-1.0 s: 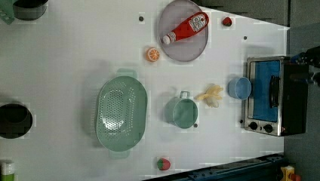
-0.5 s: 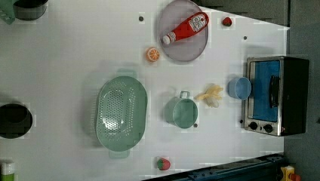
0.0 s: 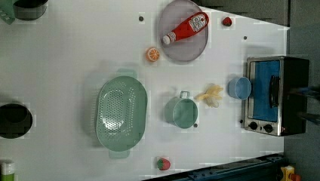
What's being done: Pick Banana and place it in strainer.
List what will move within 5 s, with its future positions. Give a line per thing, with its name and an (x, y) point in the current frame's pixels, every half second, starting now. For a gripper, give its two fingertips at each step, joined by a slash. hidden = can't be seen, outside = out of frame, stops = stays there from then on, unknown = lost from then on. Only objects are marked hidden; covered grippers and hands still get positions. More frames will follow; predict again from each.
peeled yellow banana: (210, 95) (210, 95) (210, 95) (211, 97) (213, 97) (230, 93) (249, 96) (248, 105) (213, 111) (159, 117) (118, 120)
black robot gripper: (289, 91)/(297, 115) (228, 98)/(240, 115) (218, 91)/(229, 108) (211, 93)/(220, 105) (212, 93)/(218, 100) (230, 87)/(238, 95) (249, 88)/(257, 98) (247, 96)/(257, 107) (212, 105)/(222, 119) (157, 114)/(167, 133) (120, 116)/(130, 140)

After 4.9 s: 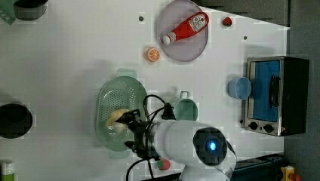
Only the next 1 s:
black robot gripper: (115, 121)/(125, 143) (137, 100)/(145, 128) (212, 75)/(222, 104)

